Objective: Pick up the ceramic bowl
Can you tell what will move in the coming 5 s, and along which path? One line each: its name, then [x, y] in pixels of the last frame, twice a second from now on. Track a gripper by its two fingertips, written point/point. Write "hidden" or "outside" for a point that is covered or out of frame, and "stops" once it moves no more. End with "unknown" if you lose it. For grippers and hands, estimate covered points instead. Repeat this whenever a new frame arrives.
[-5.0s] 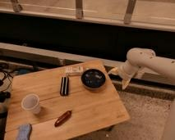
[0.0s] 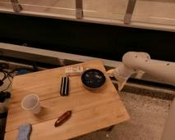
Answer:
robot's right gripper: [106, 76]/[120, 89] [105, 77]/[119, 90] [105, 78]/[118, 92] [105, 79]/[118, 92] [104, 80]/[117, 93] [103, 75]/[115, 88] [96, 75]/[108, 86] [101, 75]/[116, 90] [97, 75]/[111, 90] [99, 77]/[114, 92] [95, 77]/[110, 91]

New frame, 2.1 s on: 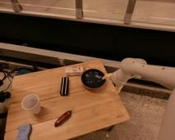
dark ceramic bowl: [93, 80] [93, 80] [93, 80] [93, 80] [93, 80] [93, 80] [93, 80] [93, 80] [93, 80] [92, 80] [88, 80]
robot's right gripper: [104, 80]/[117, 93] [101, 75]/[113, 87] [96, 75]/[108, 87] [101, 76]/[116, 91] [96, 75]/[111, 90] [99, 78]/[113, 92] [95, 77]/[110, 91] [91, 79]/[106, 92] [92, 81]/[105, 92] [95, 85]/[100, 90] [99, 85]/[99, 85]

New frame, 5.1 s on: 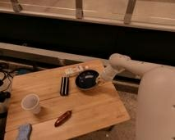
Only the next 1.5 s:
dark ceramic bowl: [87, 80] [88, 77] [87, 75] [87, 74]
robot's right gripper: [98, 84]/[99, 84] [98, 80]/[98, 81] [99, 77]/[100, 78] [99, 77]/[100, 77]

